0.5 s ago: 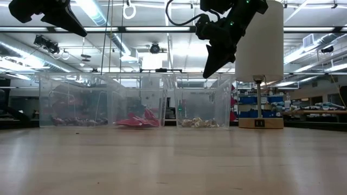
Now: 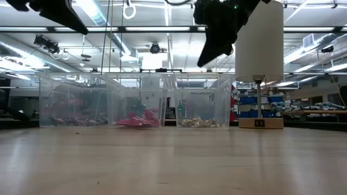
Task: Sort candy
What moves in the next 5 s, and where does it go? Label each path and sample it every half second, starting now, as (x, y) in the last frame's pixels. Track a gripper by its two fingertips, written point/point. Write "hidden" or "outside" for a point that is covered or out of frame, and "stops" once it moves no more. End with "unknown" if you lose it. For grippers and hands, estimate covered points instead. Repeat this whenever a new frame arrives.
robot's left gripper: (88, 33)/(88, 33) outside outside outside outside outside (67, 39)/(67, 39) (75, 42)/(75, 42) stops
robot's right gripper: (200, 65)/(200, 65) outside outside outside (260, 1)/(260, 1) (266, 18)/(266, 18) (269, 46)/(269, 46) stops

